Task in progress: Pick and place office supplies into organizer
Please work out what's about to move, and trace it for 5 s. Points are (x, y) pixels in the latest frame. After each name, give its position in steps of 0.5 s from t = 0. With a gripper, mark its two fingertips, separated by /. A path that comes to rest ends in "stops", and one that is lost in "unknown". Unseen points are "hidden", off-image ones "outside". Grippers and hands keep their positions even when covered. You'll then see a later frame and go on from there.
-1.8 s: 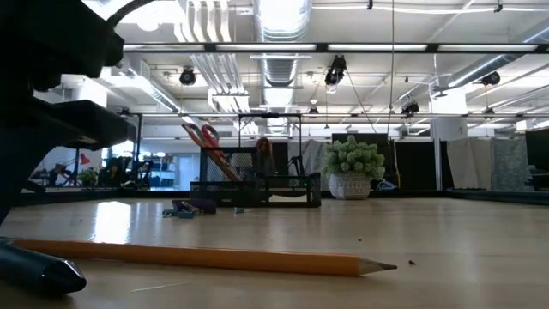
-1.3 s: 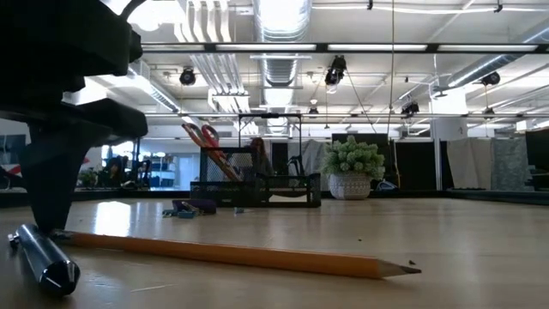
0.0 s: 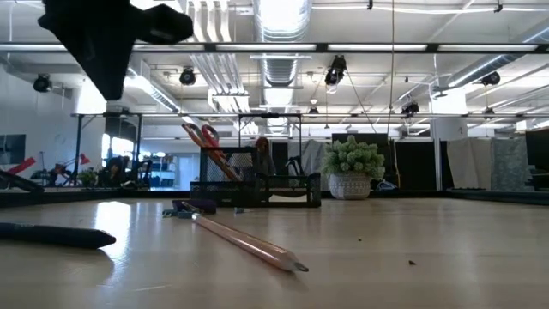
black pen: (51, 235) (51, 235) (51, 235) (52, 235) (57, 234) (75, 218) (118, 149) (181, 104) (200, 112) (207, 129) (222, 146)
robot's left gripper: (110, 101)/(109, 101) (88, 168)/(57, 163) (69, 226)/(11, 231) (29, 203)/outside (31, 243)/outside outside (47, 167)/(45, 167) (173, 100)/(172, 100) (189, 103)/(189, 103) (198, 117)/(198, 117) (211, 126)/(211, 126)
robot's right gripper: outside outside outside outside/(498, 2) outside/(496, 1) outside/(496, 5) outside/(497, 11) (474, 2)/(491, 16) (476, 1)/(493, 15) (483, 11)/(500, 23) (488, 17)/(505, 28)

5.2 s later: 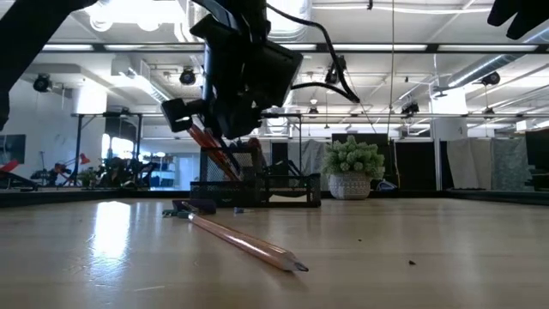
black pen: (227, 152) (234, 154) (228, 163) stops
orange pencil: (249, 244) (249, 244) (249, 244) (249, 244) (249, 244) (249, 244) (249, 244) (249, 244) (249, 244) (242, 243) (213, 242)
robot's left gripper: (217, 132)/(216, 132) (229, 132)/(224, 134) (240, 110)/(229, 116) (219, 98)/(214, 90) (179, 151)/(150, 149) (204, 94)/(184, 84) (145, 103)/(132, 88) (129, 120)/(113, 107) (125, 128)/(107, 117) stops
robot's right gripper: (493, 24)/(510, 34) (499, 26)/(515, 36) (498, 26)/(515, 35) (512, 26)/(529, 36) (528, 17)/(543, 29) outside outside/(479, 75) (271, 156)/(305, 182) (292, 193)/(292, 193) (283, 232)/(283, 232) (284, 260)/(284, 260)

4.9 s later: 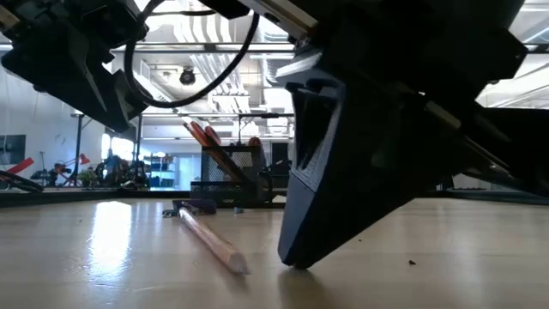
robot's left gripper: (125, 129)/(106, 118) (118, 131)/(98, 120) (116, 135)/(96, 124) (116, 137)/(96, 126) (116, 137)/(96, 126) (115, 138)/(95, 127) (115, 138)/(95, 128) (115, 138)/(95, 128) (115, 138)/(95, 128) (115, 139)/(96, 128) (119, 139)/(101, 129)
robot's right gripper: (287, 260)/(287, 260) (234, 178)/(234, 178) (209, 207)/(209, 207) (229, 263)/(229, 263) (162, 169)/(183, 180) (252, 213)/(277, 220) (225, 265)/(248, 269) (213, 168)/(226, 174) (171, 245)/(171, 245) (220, 214)/(220, 214) (210, 251)/(210, 251)

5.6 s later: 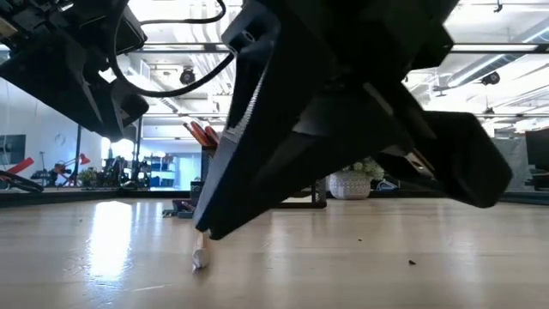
orange pencil: (202, 243) (203, 243) (219, 244) (228, 245) (227, 241) (226, 234) (226, 230) (227, 230) (229, 231) stops
robot's left gripper: (120, 139)/(101, 129) (120, 139)/(102, 129) (122, 137)/(104, 126) (133, 137)/(114, 128) (133, 156)/(114, 146) (133, 155)/(113, 146) (145, 155)/(124, 149) (192, 186)/(175, 186) (205, 178)/(189, 180) (204, 182)/(186, 185) (218, 170)/(201, 175)
robot's right gripper: (204, 224)/(204, 224) (191, 232)/(191, 232) (189, 275)/(189, 275) (273, 160)/(273, 160) (265, 231)/(265, 231) (256, 263)/(256, 263) (258, 263)/(259, 263) (260, 265)/(260, 265) (266, 269)/(266, 269) (274, 276)/(274, 276) (283, 285)/(283, 285)

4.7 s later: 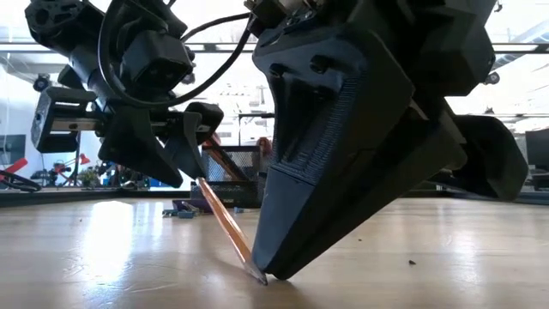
orange pencil: (232, 232) (235, 234) (247, 244) (253, 249) (243, 249) (235, 249) (230, 249) (222, 249) (201, 253) (172, 259) (143, 266)
robot's left gripper: (205, 181)/(186, 185) (229, 162)/(213, 167) (222, 184)/(203, 190) (218, 186)/(199, 192) (220, 184)/(202, 190) (222, 183)/(204, 188) (226, 183)/(209, 188) (226, 183)/(210, 188) (226, 184)/(209, 189) (225, 185)/(208, 190) (220, 190)/(203, 195)
robot's right gripper: (277, 279)/(277, 279) (287, 288)/(287, 288) (302, 294)/(302, 294) (263, 220)/(264, 220) (220, 273)/(220, 274) (229, 263)/(229, 263) (264, 226)/(264, 226) (277, 262)/(277, 262) (243, 248)/(243, 248) (239, 266)/(239, 267) (202, 234)/(202, 234)

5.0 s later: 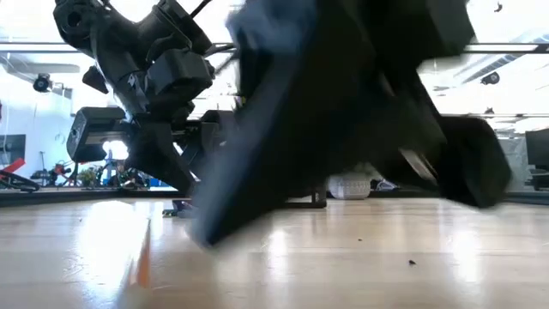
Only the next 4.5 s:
orange pencil: (143, 266) (144, 266) (159, 264) (178, 262) (185, 261) (186, 261) (183, 269) (183, 271) (230, 248) (272, 232)
robot's left gripper: (220, 190)/(203, 195) (219, 191)/(202, 196) (218, 191)/(202, 196) (214, 195)/(197, 200) (214, 195)/(198, 200) (215, 195)/(199, 200) (215, 195)/(199, 200) (211, 199)/(194, 203) (212, 197)/(196, 201) (213, 192)/(199, 194)
robot's right gripper: (202, 234)/(202, 234) (130, 212)/(130, 213) outside outside (245, 238)/(245, 238) (238, 256)/(238, 256) (227, 291)/(227, 291) (133, 149)/(133, 149) outside (321, 156)/(321, 157)

